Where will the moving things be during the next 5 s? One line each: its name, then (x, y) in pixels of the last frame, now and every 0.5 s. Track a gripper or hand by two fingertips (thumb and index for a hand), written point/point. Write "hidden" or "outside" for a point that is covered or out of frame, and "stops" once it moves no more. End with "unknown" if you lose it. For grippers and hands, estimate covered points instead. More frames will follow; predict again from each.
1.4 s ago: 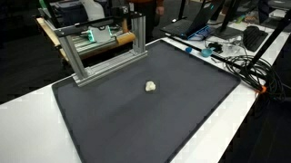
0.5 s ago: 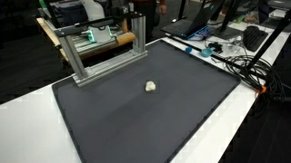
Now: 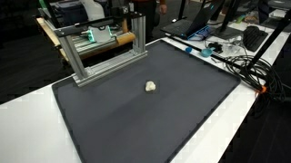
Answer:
gripper: outside outside outside outside outside outside (112, 6)/(128, 5) (113, 7)/(129, 7) (116, 8)/(131, 7) (116, 8)/(131, 7) (117, 10)/(129, 9)

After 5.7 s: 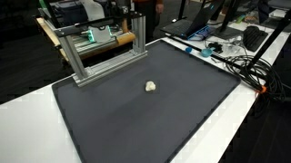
wooden roller with black grip block: (124, 27) (125, 27) (125, 27) (126, 27) (132, 27) (138, 26) (144, 33) (149, 42) (150, 60) (149, 68) (154, 69)
human hand: (156, 11)/(160, 14) (157, 11)/(160, 14) (157, 11)/(160, 14) (157, 11)/(161, 14) (158, 11)/(161, 14) (159, 11)/(162, 14) (164, 13)/(167, 16) (172, 15)/(174, 18) (173, 15)/(175, 17) (170, 12)/(172, 15) (173, 16)/(175, 19)
gripper: (117, 11)/(129, 9) (117, 11)/(129, 9) (118, 10)/(126, 9) (118, 10)/(126, 9) (121, 6)/(129, 5) outside (143, 4)/(153, 5) (145, 12)/(154, 13) (146, 45)/(155, 44) (146, 53)/(155, 52) (152, 56)/(161, 53)

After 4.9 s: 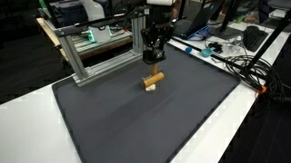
wooden roller with black grip block: (154, 69) (152, 73) (151, 74) (156, 70) (152, 66) (149, 69) (144, 69) (143, 70) (145, 71) (147, 76) (149, 81)
white dough lump: (151, 86) hidden hidden (147, 86) (147, 86) (146, 86) stops
gripper: (151, 55)/(159, 53) (149, 60)/(158, 57) (147, 60)/(155, 58) (151, 55)/(160, 52) (147, 51)/(156, 48) (145, 55)/(154, 53) (139, 55)/(148, 54) (140, 58)/(149, 57) (141, 59)/(151, 58) (144, 62)/(154, 61) (147, 70)/(158, 69)

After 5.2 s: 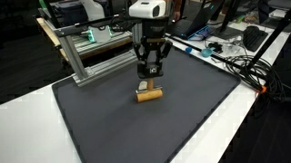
wooden roller with black grip block: (150, 84) (147, 74) (147, 75) (142, 70) (140, 66) (144, 57) (151, 57) (150, 59) (142, 59) (144, 62) (147, 66)
gripper: (146, 69)/(156, 68) (143, 59)/(153, 57) (143, 61)/(152, 60) (140, 60)/(148, 59) (140, 57)/(147, 55) (143, 41)/(148, 38) (154, 40)/(157, 37) (154, 43)/(156, 39) (148, 39)/(146, 36) (152, 41)/(149, 38) (154, 50)/(149, 46)

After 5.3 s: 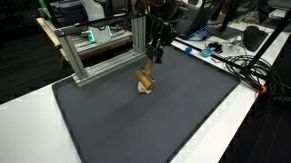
wooden roller with black grip block: (149, 68) (150, 70) (151, 72) (153, 71) (151, 73) (148, 74) (146, 76) (145, 69) (146, 48) (147, 26) (147, 19)
gripper: (158, 54)/(152, 50) (159, 56)/(153, 52) (160, 60)/(155, 55) (163, 59)/(158, 55) (160, 60)/(155, 56) (157, 62)/(153, 57) (155, 63)/(151, 59) (152, 65)/(149, 61) (152, 44)/(153, 41) (145, 1)/(150, 3) outside

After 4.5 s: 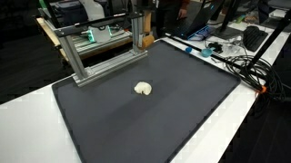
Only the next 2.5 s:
wooden roller with black grip block: (147, 25) (147, 19) (144, 27) (147, 24) (137, 27) (130, 23)
gripper: outside/(150, 1) outside (141, 11)/(148, 10) (142, 6)/(150, 5) (131, 10)/(139, 9) (123, 6)/(131, 5)

